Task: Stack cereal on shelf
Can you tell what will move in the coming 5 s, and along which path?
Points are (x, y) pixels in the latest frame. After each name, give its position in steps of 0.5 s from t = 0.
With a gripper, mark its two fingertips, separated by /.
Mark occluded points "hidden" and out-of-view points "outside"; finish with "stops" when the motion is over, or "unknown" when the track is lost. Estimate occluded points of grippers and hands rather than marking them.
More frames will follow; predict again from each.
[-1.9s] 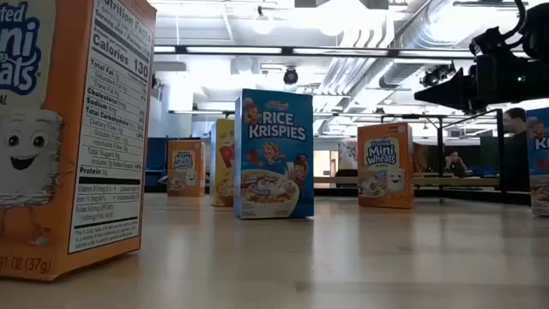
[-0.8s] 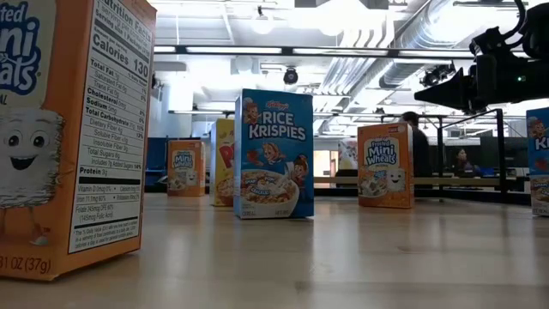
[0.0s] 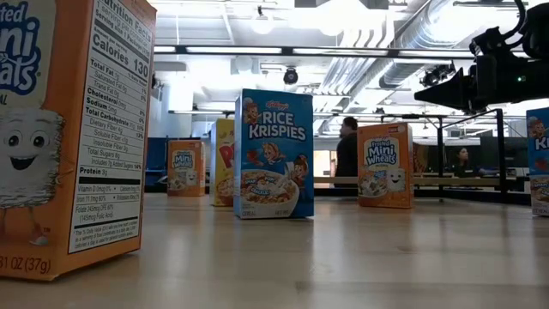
blue Rice Krispies box: (547, 160) (547, 160) (547, 160) (547, 160) (547, 160) (547, 159) (544, 152) (540, 145) (500, 122) (427, 104) (387, 127)
robot's left gripper: (148, 58)/(148, 58) (147, 50)/(147, 50) (152, 66)/(152, 66) (153, 70)/(153, 70) stops
robot's right gripper: (415, 96)/(415, 96) (416, 75)/(416, 75) (421, 38)/(421, 38) (403, 60)/(403, 60) (493, 78)/(497, 86) outside outside outside (516, 81)/(521, 90) (412, 66)/(414, 69) (374, 103)/(371, 103)

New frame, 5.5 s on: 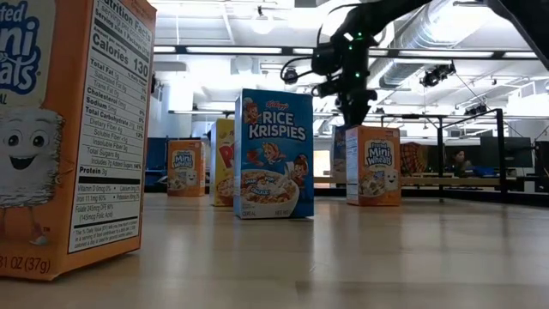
robot's right gripper: (352, 139)/(349, 139) (350, 142)/(347, 141) (349, 141)/(345, 140) (349, 141)/(346, 139) (346, 139)/(343, 136) (338, 109)/(335, 107) (328, 76)/(328, 78) (333, 51)/(333, 52) outside/(469, 38) outside outside

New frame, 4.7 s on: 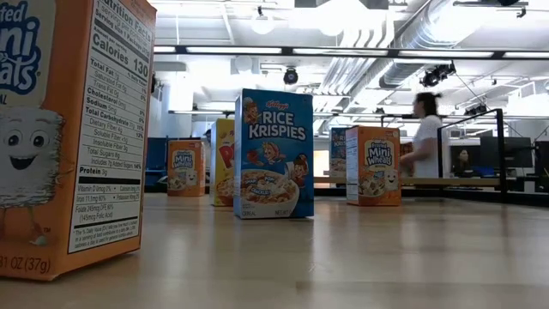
yellow Corn Pops box: hidden hidden hidden hidden (406, 31) (407, 64) (409, 105) (398, 121) (390, 136) (386, 147) (385, 149)
robot's right gripper: outside outside outside outside outside/(424, 9) (391, 63)/(389, 68) (403, 92)/(401, 94) (396, 107)/(393, 108) (389, 127)/(385, 128) (388, 135)/(384, 134) (386, 135)/(382, 134)

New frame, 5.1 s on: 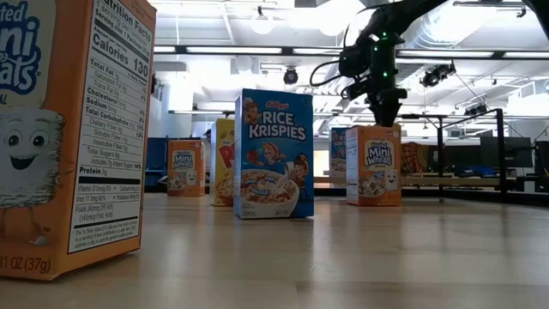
orange Mini Wheats box: (373, 166) (373, 166) (373, 166) (373, 166) (373, 166) (373, 166) (373, 166) (372, 162) (379, 133) (407, 117) (425, 134)
robot's right gripper: (386, 135)/(382, 134) (385, 135)/(382, 134) (386, 135)/(383, 133) (378, 111)/(376, 110) (357, 83)/(357, 84) (375, 88)/(373, 98) (379, 134)/(367, 139) (376, 146)/(369, 147) (370, 104)/(364, 106) (415, 97)/(411, 97) (422, 121)/(420, 120)

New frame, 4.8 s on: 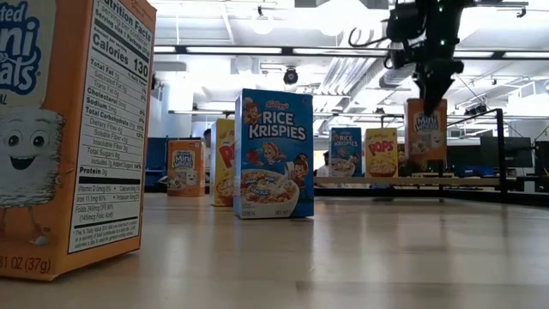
orange Mini Wheats box: (425, 130) (424, 140) (423, 150) stops
robot's right gripper: (426, 116)/(423, 115) (422, 135)/(420, 133) (423, 139)/(422, 137) (423, 139)/(422, 134) (416, 124)/(417, 120) (408, 102)/(410, 100) (441, 126)/(441, 125) (435, 123)/(435, 123) (429, 119)/(429, 119) (403, 111)/(403, 111) (368, 116)/(368, 116)

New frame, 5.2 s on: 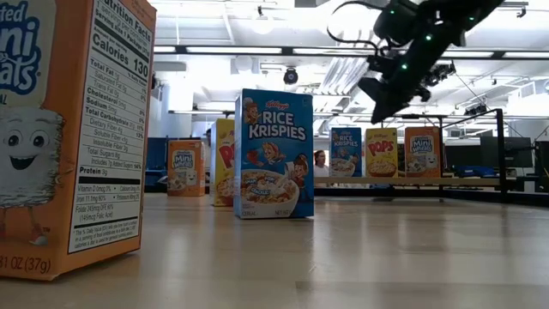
yellow Corn Pops box: (237, 162) (237, 162) (237, 162) (237, 162) (237, 162) (237, 162) (237, 162) (237, 160) (237, 148) (237, 135) (237, 128)
robot's left gripper: (153, 69)/(153, 69) (157, 69)/(157, 69) (161, 82)/(161, 82) (173, 83)/(172, 76) (209, 81)/(212, 67) (230, 106)/(239, 96) (234, 115)/(241, 110) (233, 116)/(237, 113) (233, 108)/(235, 102) (226, 80)/(223, 70) (235, 93)/(235, 80)
robot's right gripper: (373, 122)/(373, 122) (362, 111)/(362, 111) (351, 87)/(351, 87) (349, 83)/(351, 88) (351, 73)/(353, 85) (352, 72)/(354, 84) (354, 77)/(355, 89) (355, 77)/(356, 90) (355, 77)/(356, 90) (355, 77)/(356, 90) (349, 62)/(351, 77)

